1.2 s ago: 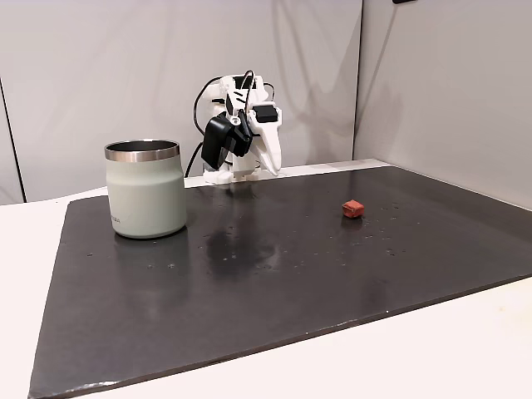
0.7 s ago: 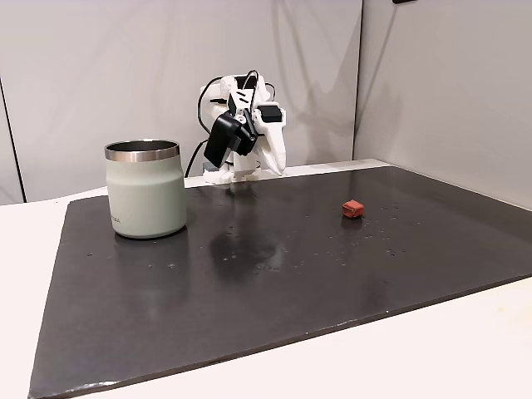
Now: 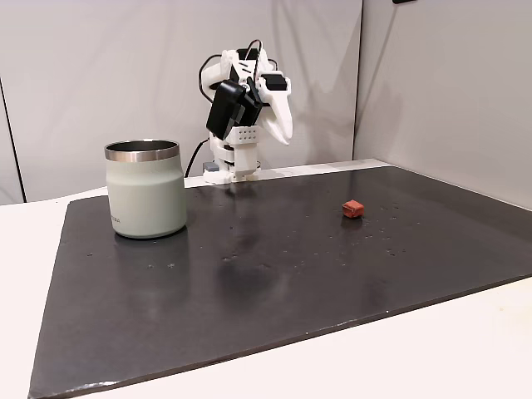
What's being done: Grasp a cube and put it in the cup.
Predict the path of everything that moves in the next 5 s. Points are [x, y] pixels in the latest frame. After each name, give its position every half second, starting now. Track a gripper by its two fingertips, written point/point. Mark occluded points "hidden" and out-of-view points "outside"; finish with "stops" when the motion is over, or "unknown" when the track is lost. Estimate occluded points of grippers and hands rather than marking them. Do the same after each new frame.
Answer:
small red cube: [352, 209] [352, 209] [352, 209] [352, 209] [352, 209] [352, 209] [352, 209] [352, 207] [347, 201] [336, 131] [277, 104]
gripper: [287, 144]/[287, 144] [320, 134]/[320, 134] [333, 162]/[333, 162] [341, 175]/[341, 175] [350, 180]/[365, 181] [346, 193]/[368, 199] [345, 211]/[367, 222] [345, 215]/[357, 221] [344, 208]/[351, 211] [333, 137]/[338, 135] [299, 123]/[303, 121]

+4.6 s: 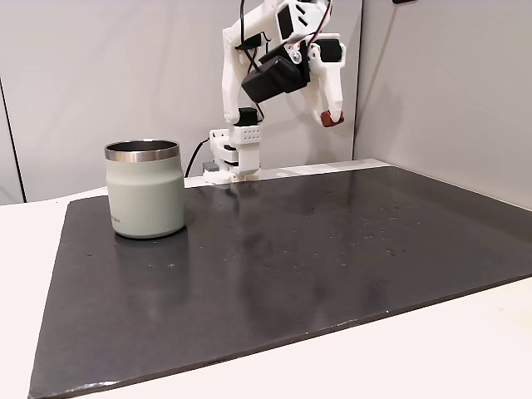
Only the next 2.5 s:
small red cube: [332, 118] [263, 100] [200, 97] [163, 114] [152, 124] [140, 127]
gripper: [326, 128]/[331, 126] [284, 118]/[286, 115] [183, 102]/[180, 98] [149, 125]/[145, 124] [142, 130]/[138, 129] [127, 132]/[122, 131]

